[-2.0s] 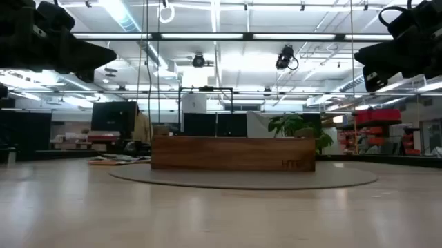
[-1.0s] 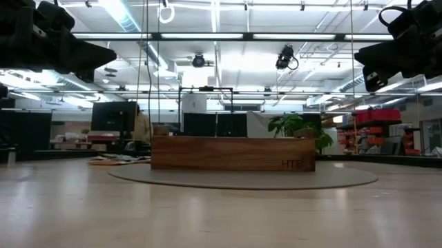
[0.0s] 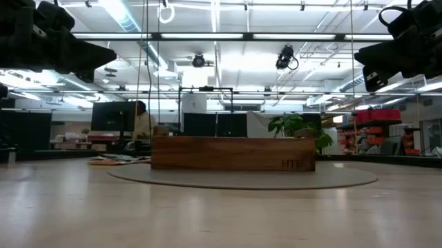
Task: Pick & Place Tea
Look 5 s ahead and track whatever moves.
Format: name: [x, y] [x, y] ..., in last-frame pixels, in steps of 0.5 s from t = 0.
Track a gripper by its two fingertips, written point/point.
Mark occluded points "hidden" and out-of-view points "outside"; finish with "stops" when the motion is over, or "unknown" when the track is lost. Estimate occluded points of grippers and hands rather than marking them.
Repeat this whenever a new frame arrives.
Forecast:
robot's left gripper: [117, 59]/[115, 57] [120, 63]/[118, 60] [105, 5]/[105, 1] [112, 27]/[112, 22] [146, 10]/[147, 7] [153, 22]/[155, 19] [153, 14]/[155, 10] outside outside [127, 27]/[130, 24] [113, 76]/[131, 73]
robot's right gripper: [359, 54]/[355, 58] [359, 54]/[355, 58] [343, 34]/[342, 39] [346, 39]/[346, 43] [359, 4]/[358, 8] [364, 8]/[364, 12] outside outside outside outside outside/[269, 5]

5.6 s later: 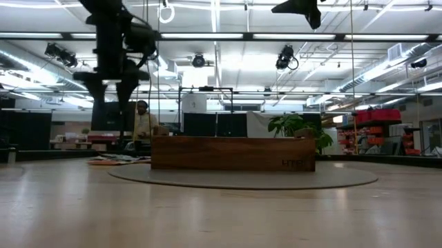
robot's left gripper: [101, 113]/[121, 113] [98, 131]/[120, 129] [100, 145]/[122, 140] [105, 148]/[126, 143] [106, 155]/[127, 151] [106, 155]/[127, 151] [102, 151]/[124, 147] [104, 149]/[125, 148] [110, 158]/[130, 157] [110, 159]/[127, 159] [115, 157]/[124, 157]
robot's right gripper: outside/[271, 11] [258, 23]/[262, 35] [249, 26]/[254, 38] [249, 27]/[254, 39] [249, 27]/[254, 39] [250, 28]/[255, 40] [250, 30]/[255, 41] [251, 30]/[256, 42] [251, 31]/[256, 43] [252, 34]/[258, 45] [253, 36]/[259, 47]

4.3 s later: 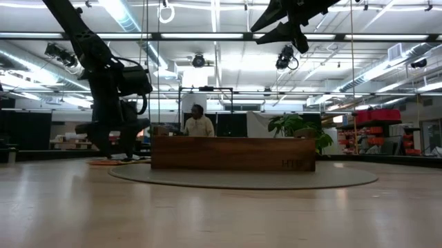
dark green tea packet: [119, 158] [118, 158] [117, 158] [131, 138] [152, 91] [169, 46] [174, 15] [179, 4] [180, 1] hidden hidden
robot's left gripper: [110, 159]/[129, 159] [114, 158]/[125, 158] [118, 157]/[120, 157] [132, 140]/[132, 140] [160, 83]/[161, 83] [167, 52]/[167, 52] [176, 14]/[176, 13] [179, 8]/[179, 8] outside stops
robot's right gripper: [251, 31]/[256, 43] [253, 36]/[259, 47] [253, 37]/[259, 48] [253, 37]/[259, 47] [242, 28]/[248, 40] [228, 11]/[232, 25] outside/[229, 8] outside outside outside/[202, 7] outside/[195, 9]

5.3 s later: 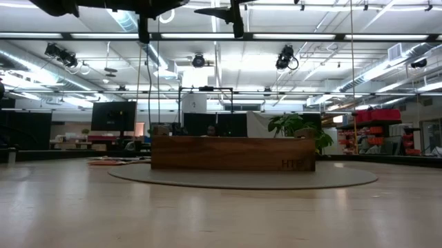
dark green tea packet: [186, 0] [190, 0] [193, 1] [194, 2] [194, 3] [193, 3] [207, 10] [222, 18] [236, 25] [243, 28] [241, 26]
robot's left gripper: [187, 4]/[187, 3] [191, 2]/[191, 2] [191, 3]/[191, 3] [191, 6]/[192, 5] [192, 9]/[192, 8] [191, 14]/[193, 1] [188, 12]/outside [188, 27]/[190, 5] [192, 11]/outside [233, 17]/[236, 1] [240, 29]/[242, 13]
robot's right gripper: outside/[195, 10] outside/[196, 16] outside/[195, 12] [194, 5]/[194, 6] [193, 4]/[193, 5] [193, 1]/[193, 1] [231, 3]/[231, 3] [275, 7]/[275, 7] [270, 25]/[270, 25] [267, 25]/[267, 25] [262, 23]/[262, 23]

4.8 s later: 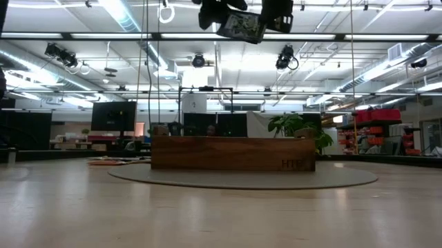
dark green tea packet: [242, 26] [240, 26] hidden hidden hidden hidden hidden hidden hidden [256, 3] [273, 45]
robot's left gripper: [240, 26]/[242, 10] [240, 27]/[242, 17] [238, 19]/[238, 19] [224, 3]/[224, 3] outside outside outside outside outside outside [193, 23]/[196, 14]
robot's right gripper: [263, 23]/[263, 23] [262, 23]/[262, 23] outside/[278, 5] outside outside outside outside outside outside outside [287, 38]/[287, 38]

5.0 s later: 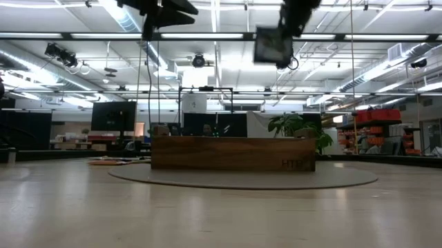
dark green tea packet: [273, 45] [279, 108] [278, 121] [278, 130] [275, 140] [273, 143] stops
robot's left gripper: [193, 23]/[196, 14] [187, 21]/[190, 13] [186, 22]/[189, 14] [186, 22]/[189, 14] [186, 22]/[189, 15] [166, 61]/[171, 55] [142, 95]/[150, 92] [114, 137]/[130, 137] [111, 157]/[130, 158] [121, 163]/[134, 163] [132, 158]/[133, 158]
robot's right gripper: [287, 38]/[287, 38] [290, 98]/[290, 98] [290, 109]/[290, 109] [290, 123]/[290, 123] [290, 121]/[287, 124] [270, 74]/[269, 79] [274, 62]/[277, 67] [258, 52]/[261, 58] [257, 51]/[259, 56] stops

